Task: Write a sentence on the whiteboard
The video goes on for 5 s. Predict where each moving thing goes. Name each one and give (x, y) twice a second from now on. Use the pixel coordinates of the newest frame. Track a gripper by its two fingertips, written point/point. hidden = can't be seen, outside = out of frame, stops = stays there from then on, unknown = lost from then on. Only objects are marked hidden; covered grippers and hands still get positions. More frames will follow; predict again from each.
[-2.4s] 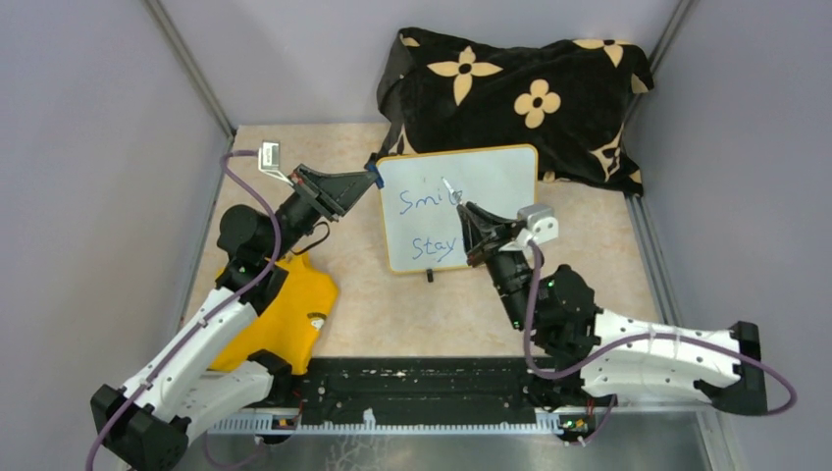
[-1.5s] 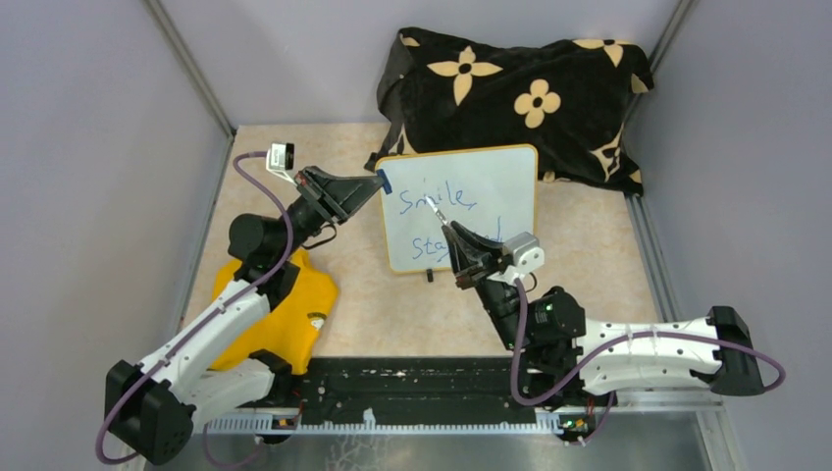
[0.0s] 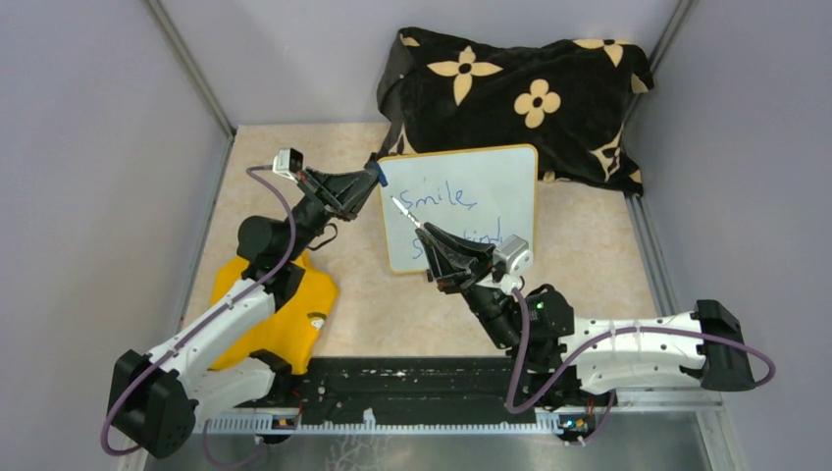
white marker pen: (416, 223) (416, 223) (416, 222) (416, 221) (417, 221) (417, 221) (415, 219) (419, 218) (425, 216) (430, 215) (432, 213)
blue marker cap: (381, 176) (384, 180) (386, 182) (387, 183) (388, 184) (389, 185) (391, 187) (395, 186) (404, 186) (410, 185) (414, 182)
robot's left gripper: (379, 170)/(379, 170) (382, 174)/(382, 174) (385, 177)/(385, 177) (386, 177)/(386, 177) (386, 178)/(386, 178) (387, 180)/(387, 180) (389, 182)/(389, 182) (394, 183)/(394, 183) (404, 185)/(404, 185) (412, 183)/(412, 183) (415, 182)/(415, 182)
robot's right gripper: (421, 226)/(425, 223) (422, 225)/(426, 222) (420, 226)/(424, 223) (421, 225)/(425, 222) (421, 225)/(426, 222) (422, 225)/(426, 222) (420, 225)/(424, 222) (421, 220)/(425, 217) (427, 215)/(432, 214) (433, 213)/(437, 212) (435, 212)/(439, 211)

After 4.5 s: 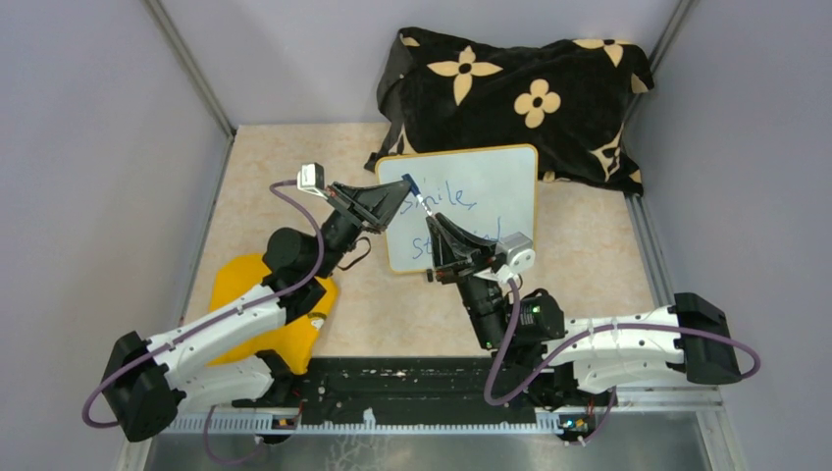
blue marker cap: (411, 185) (415, 182) (415, 183) (419, 183) (424, 179) (415, 192) (410, 203) (411, 198) (412, 197) (423, 192) (417, 195)
robot's left gripper: (412, 183)/(412, 183) (415, 182)/(415, 182) (418, 183)/(418, 183) (417, 185)/(417, 185) (422, 214)/(420, 213) (401, 179)/(410, 186) (410, 177)/(416, 181) (419, 194)/(421, 197) (420, 197)/(420, 197) (433, 195)/(433, 195) (428, 196)/(428, 196)

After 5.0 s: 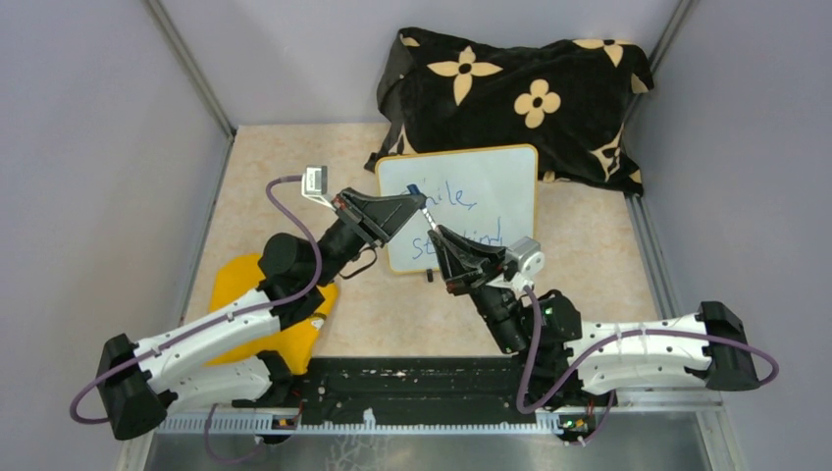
white marker pen: (433, 225) (432, 226) (427, 228) (416, 231) (375, 243) (352, 258) (358, 272) (364, 278) stops
blue marker cap: (416, 195) (413, 196) (408, 198) (398, 202) (365, 216) (349, 234) (357, 250) (362, 256) stops
robot's left gripper: (425, 197)/(425, 197) (418, 211)/(421, 215) (432, 218)/(433, 220) (418, 212)/(418, 212) (368, 226)/(368, 226) (349, 246)/(349, 246) (361, 261)/(361, 261) (364, 271)/(366, 271) stops
robot's right gripper: (435, 226)/(439, 223) (432, 228)/(436, 226) (428, 232)/(432, 230) (421, 244)/(441, 230) (467, 251)/(494, 239) (472, 255)/(499, 244) (464, 263)/(490, 252) (453, 269)/(478, 257) stops

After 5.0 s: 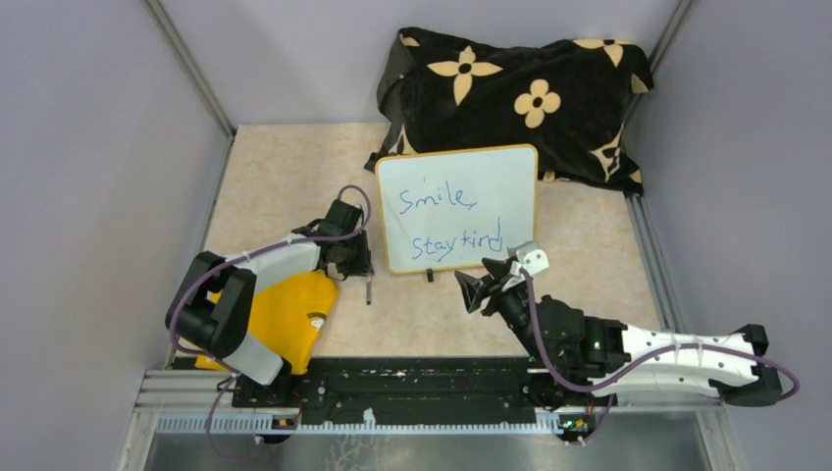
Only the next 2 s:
robot's left gripper: (366, 272)/(372, 272) (355, 263)/(373, 260) (341, 246)/(363, 244) (334, 205)/(368, 203) (334, 209)/(368, 207)
robot's right gripper: (457, 270)/(482, 258) (451, 272)/(476, 260) (437, 278)/(461, 264) (462, 233)/(495, 227) (494, 219)/(536, 225)

